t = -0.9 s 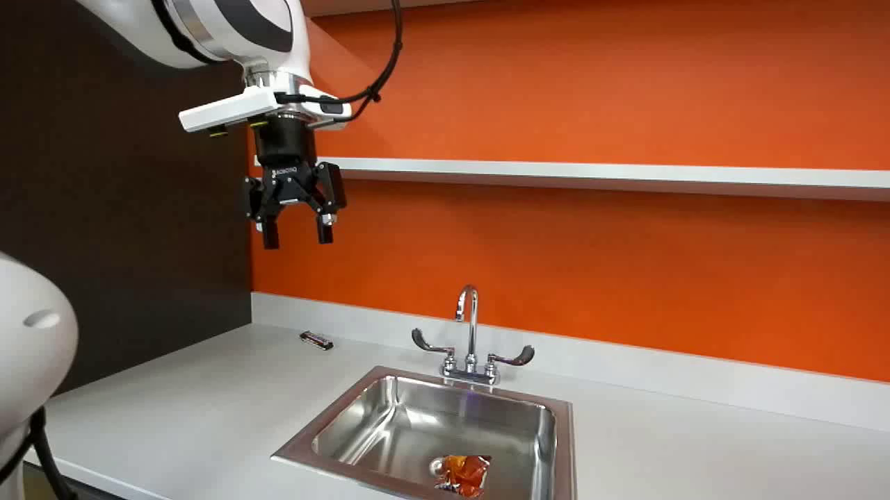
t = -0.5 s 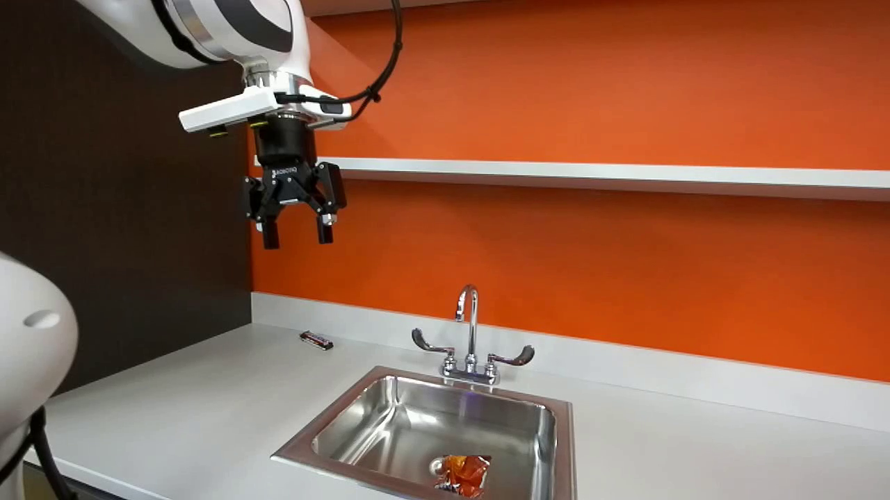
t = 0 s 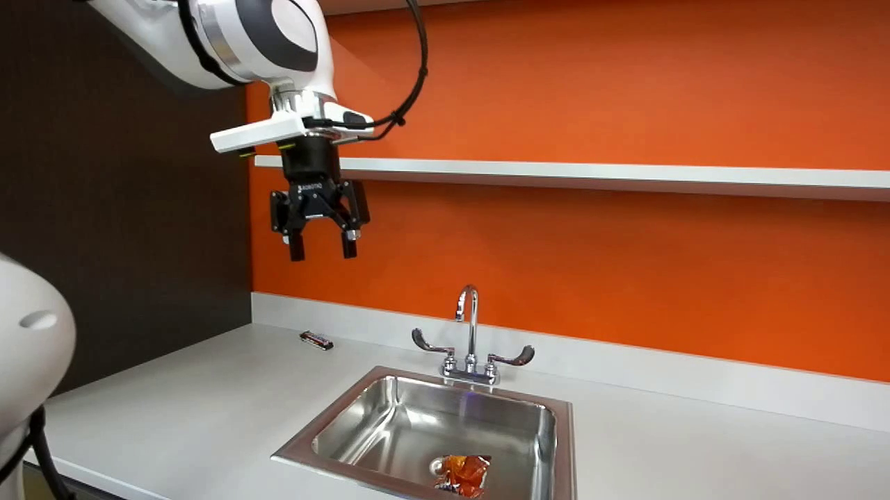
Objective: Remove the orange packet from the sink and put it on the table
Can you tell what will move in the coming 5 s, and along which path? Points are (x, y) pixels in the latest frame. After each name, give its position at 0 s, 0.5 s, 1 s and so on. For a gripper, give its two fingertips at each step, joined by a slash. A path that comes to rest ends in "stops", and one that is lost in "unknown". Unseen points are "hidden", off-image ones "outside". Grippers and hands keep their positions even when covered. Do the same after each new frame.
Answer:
gripper: (351, 257)/(301, 260) (408, 305)/(360, 302) (437, 359)/(390, 352) (448, 411)/(401, 402) (467, 444)/(420, 435) (479, 461)/(432, 454) (479, 466)/(433, 462) (470, 475)/(425, 473) (467, 481)/(422, 479) (457, 490)/(437, 489) (448, 489)/(448, 489)

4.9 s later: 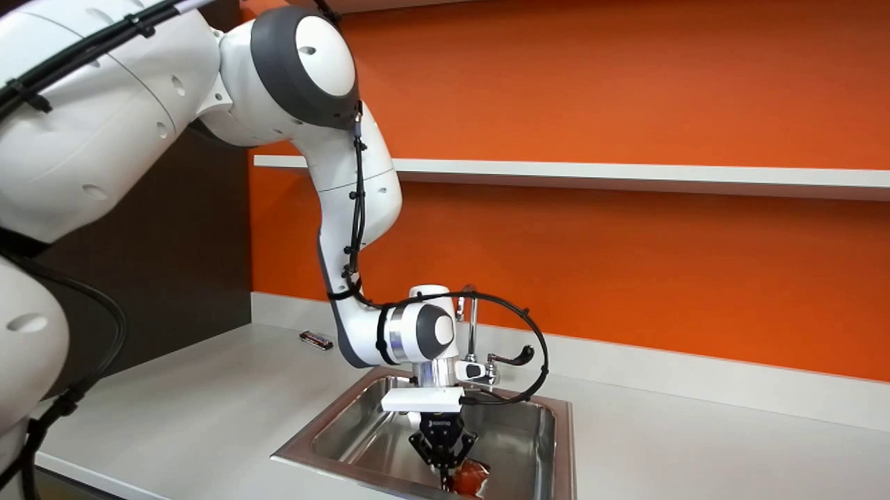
orange snack packet: (463, 483) (459, 466) (434, 428) (406, 389) (358, 377) (313, 366) (309, 374) (305, 382) stops
gripper: (448, 489)/(448, 489) (450, 468)/(449, 468) (440, 427)/(439, 427) (401, 386)/(401, 386) (352, 359)/(352, 359) (307, 362)/(307, 362) (290, 379)/(289, 379) (291, 386)/(282, 388) (308, 370)/(273, 375) (314, 344)/(271, 351) (309, 325)/(266, 330)

